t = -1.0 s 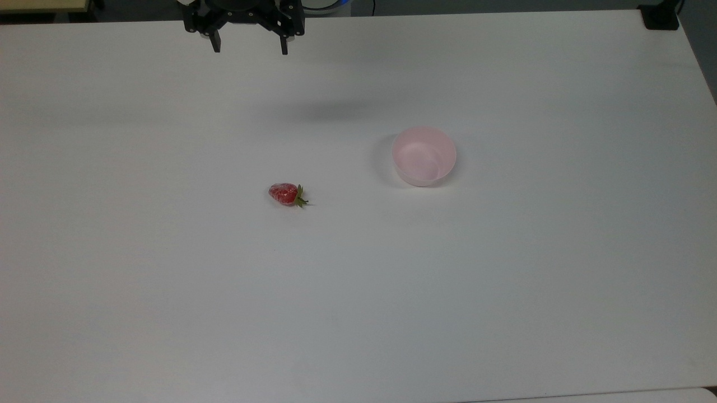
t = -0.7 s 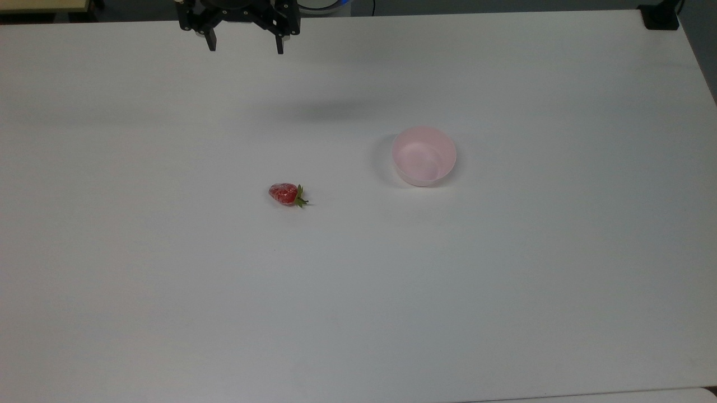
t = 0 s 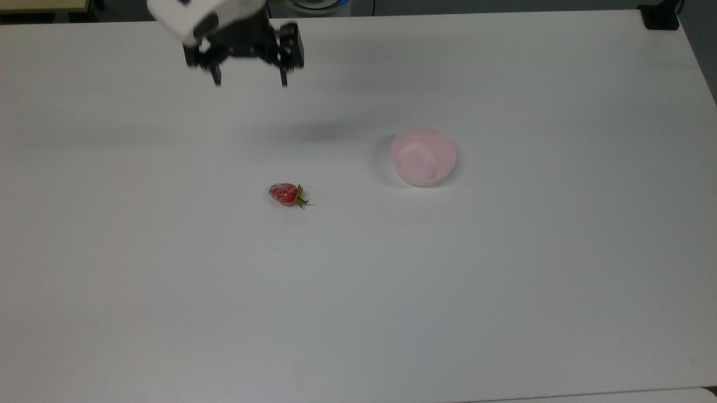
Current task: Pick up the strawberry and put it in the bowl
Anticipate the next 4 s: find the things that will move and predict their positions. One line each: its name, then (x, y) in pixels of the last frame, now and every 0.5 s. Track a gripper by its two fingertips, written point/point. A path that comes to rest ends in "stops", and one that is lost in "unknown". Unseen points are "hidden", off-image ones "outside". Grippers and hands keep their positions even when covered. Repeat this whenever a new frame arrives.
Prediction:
red strawberry: (288, 195) (288, 195) hidden (288, 195) (288, 195) (282, 195) (320, 177) (363, 166) (428, 167)
gripper: (222, 83)/(282, 83) (235, 189)/(284, 168) (278, 209)/(312, 177) (282, 212)/(308, 187) (285, 209)/(302, 193) (282, 206)/(298, 191) (301, 189)/(320, 174) (415, 169)/(433, 155) (415, 174)/(443, 153)

